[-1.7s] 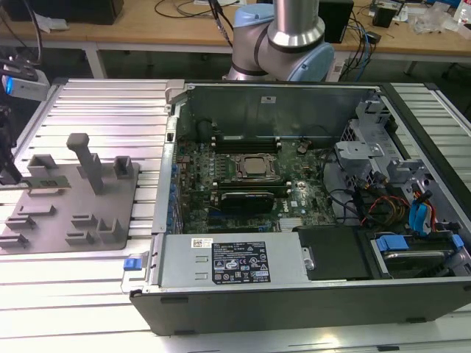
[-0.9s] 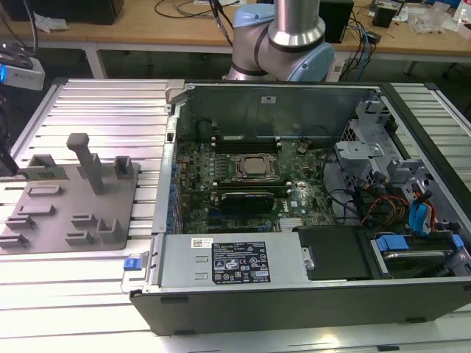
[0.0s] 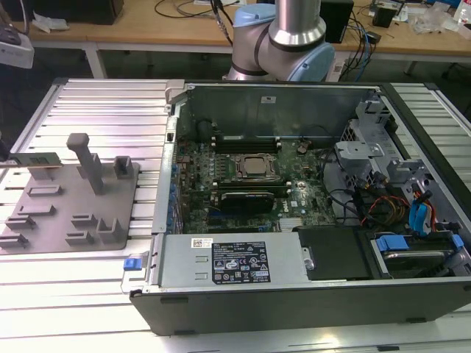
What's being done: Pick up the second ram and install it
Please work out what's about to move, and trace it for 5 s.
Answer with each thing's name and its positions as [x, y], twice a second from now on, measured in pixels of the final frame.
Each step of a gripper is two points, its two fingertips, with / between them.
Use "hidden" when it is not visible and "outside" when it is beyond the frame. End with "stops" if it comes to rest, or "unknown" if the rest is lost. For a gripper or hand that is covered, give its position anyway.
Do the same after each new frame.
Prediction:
green RAM stick: [13, 160] [7, 152] [1, 143] [0, 131] [0, 121] [0, 118] [3, 118] [15, 118] [38, 118] [61, 118] [82, 118]
gripper: [5, 171]/[5, 171] [1, 165]/[1, 165] outside outside outside outside outside [13, 132]/[13, 132] [38, 132]/[38, 132] [57, 131]/[57, 131] [74, 131]/[74, 131]

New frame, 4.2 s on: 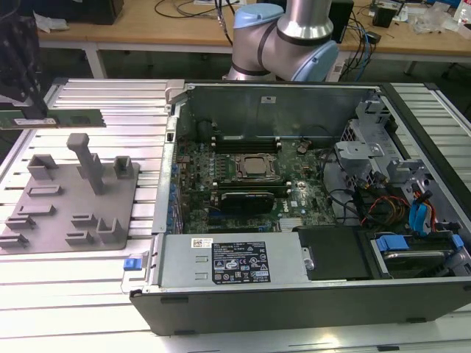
green RAM stick: [48, 118] [69, 118] [86, 118] [97, 118] [108, 118] [124, 118] [142, 118] [157, 118] [170, 118] [179, 119] [197, 120]
gripper: [47, 132]/[47, 132] [65, 131]/[65, 131] [83, 131]/[83, 131] [95, 131]/[95, 131] [106, 131]/[106, 131] [121, 131]/[121, 131] [140, 131]/[140, 131] [152, 131]/[152, 131] [164, 130]/[164, 130] [174, 130]/[174, 130] [191, 131]/[191, 131]

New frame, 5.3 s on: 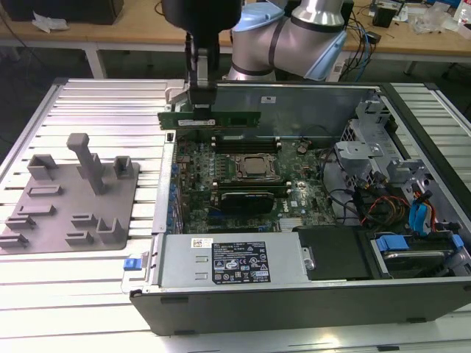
green RAM stick: [210, 120] [223, 120] [238, 122] [249, 123] [251, 121] [252, 121] [253, 121] [254, 122] [254, 122] stops
gripper: [203, 131]/[203, 131] [216, 131]/[216, 131] [234, 132]/[234, 132] [241, 133]/[241, 133] [242, 130]/[242, 130] [243, 130]/[243, 130] [244, 130]/[244, 130] [245, 130]/[245, 130] [245, 130]/[245, 130] stops

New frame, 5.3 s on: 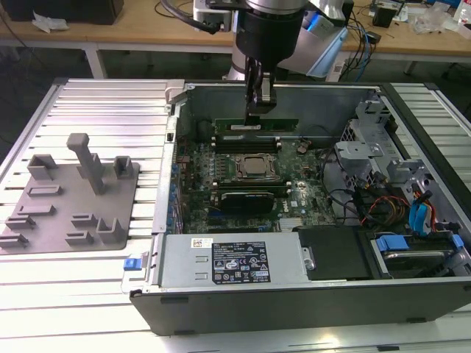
green RAM stick: [257, 126] [256, 129] [256, 131] [256, 133] [256, 135] [255, 137] [255, 141] [255, 144] [255, 147] [255, 149] [255, 152]
gripper: [248, 134]/[248, 134] [248, 137]/[248, 137] [247, 139]/[247, 139] [247, 141]/[247, 141] [247, 143]/[247, 143] [247, 145]/[247, 145] [247, 149]/[247, 149] [247, 152]/[247, 152] [247, 154]/[247, 154] [247, 156]/[247, 156] [248, 158]/[248, 158]

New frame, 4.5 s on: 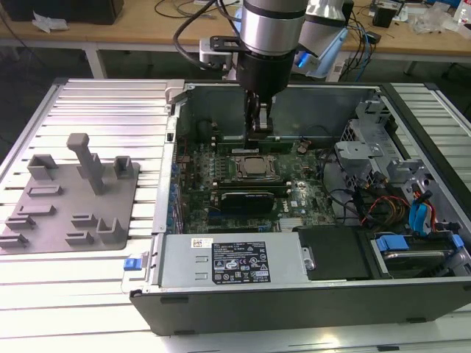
green RAM stick: [255, 149] [255, 152] [255, 155] [255, 158] [254, 161] [253, 163] [253, 165] [253, 166] [253, 167] [253, 170] [252, 172]
gripper: [247, 156]/[247, 156] [248, 158]/[248, 158] [247, 162]/[247, 162] [247, 165]/[247, 165] [247, 167]/[247, 167] [246, 171]/[246, 171] [246, 173]/[246, 173] [246, 173]/[246, 173] [246, 173]/[246, 173] [246, 175]/[246, 175] [245, 179]/[245, 179]

